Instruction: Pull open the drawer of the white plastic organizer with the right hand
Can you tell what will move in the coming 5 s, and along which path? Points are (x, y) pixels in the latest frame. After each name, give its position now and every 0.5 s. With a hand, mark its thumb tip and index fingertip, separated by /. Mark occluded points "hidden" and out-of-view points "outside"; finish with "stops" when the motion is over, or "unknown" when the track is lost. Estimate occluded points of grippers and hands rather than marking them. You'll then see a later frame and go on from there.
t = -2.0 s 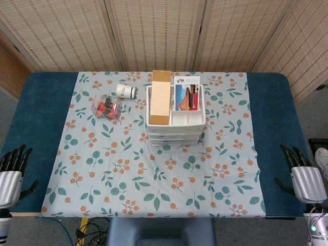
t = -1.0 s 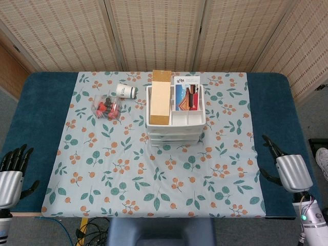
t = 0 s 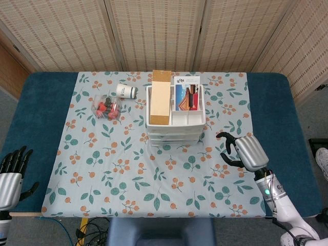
white plastic organizer: (176, 115) (176, 115) (176, 115) (176, 115) (175, 115) (174, 117) (175, 120) (174, 123) stops
clear plastic drawer: (175, 119) (175, 119) (175, 119) (175, 119) (175, 119) (174, 121) (174, 125) (174, 132) (174, 135) stops
long cardboard box: (160, 97) (160, 97) (160, 97) (160, 97) (160, 97) (159, 99) (159, 103) (157, 107) stops
picture postcard: (187, 93) (187, 93) (187, 93) (186, 93) (186, 93) (186, 96) (185, 99) (184, 102) stops
left robot hand: (38, 182)/(32, 150) (39, 182)/(34, 150) (38, 181)/(33, 148) (38, 180)/(33, 147) (37, 180)/(32, 147) (37, 180)/(32, 147) (38, 180)/(34, 148) (40, 180)/(36, 148) (41, 181)/(37, 148) stops
right robot hand: (221, 153)/(216, 136) (202, 159)/(196, 139) (183, 158)/(179, 136) (176, 154)/(171, 133) (172, 153)/(168, 133) (172, 152)/(164, 136) (174, 156)/(166, 141) (175, 164)/(166, 150) (177, 174)/(166, 162) (181, 178)/(170, 164) (197, 163)/(187, 143)

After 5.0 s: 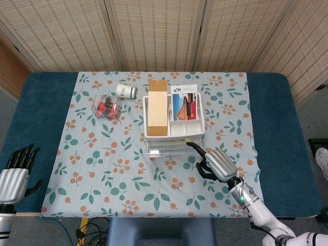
clear plastic drawer: (174, 136) (174, 139) (175, 150) (176, 155) stops
wooden stick: hidden hidden (174, 146) (175, 149) (170, 160) stops
yellow wrapped packet: (187, 137) (187, 138) (188, 147) (189, 150) (189, 152) (189, 152) hidden hidden hidden hidden hidden
small black ring: hidden hidden (163, 147) (163, 151) (159, 162) (158, 165) (158, 165) (158, 164) (159, 164) (159, 165) (158, 166)
right robot hand: (197, 163)/(187, 143) (197, 166)/(186, 150) (198, 173)/(188, 165) (201, 178)/(189, 163) (199, 170)/(186, 151) (182, 163)/(175, 154) (172, 165)/(166, 157) (170, 166)/(165, 157) (171, 165)/(167, 157) (172, 164)/(169, 158) (173, 163)/(170, 158)

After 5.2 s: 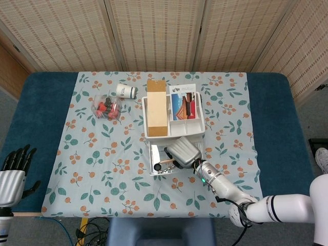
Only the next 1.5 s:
wooden stick: (170, 161) (169, 160) (200, 152) (222, 154)
left robot hand: (40, 181)/(36, 148) (40, 180)/(37, 148) (43, 179)/(41, 147) (48, 178)/(47, 146)
right robot hand: (174, 162)/(171, 158) (173, 161)/(171, 157) (204, 153)/(203, 149) (225, 156)/(225, 152)

